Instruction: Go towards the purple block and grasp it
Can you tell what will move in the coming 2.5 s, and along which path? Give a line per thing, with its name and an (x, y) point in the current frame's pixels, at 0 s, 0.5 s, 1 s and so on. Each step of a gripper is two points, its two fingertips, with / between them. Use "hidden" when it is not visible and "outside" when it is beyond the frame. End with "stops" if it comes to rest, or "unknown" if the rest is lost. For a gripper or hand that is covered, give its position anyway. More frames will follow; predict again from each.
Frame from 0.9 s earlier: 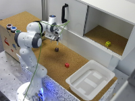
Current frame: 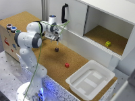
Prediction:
gripper: (58, 42)/(52, 39) (58, 42)/(52, 39) (57, 41)/(51, 39) (59, 44)/(53, 43) (60, 47)/(54, 45) (61, 48)/(56, 46)

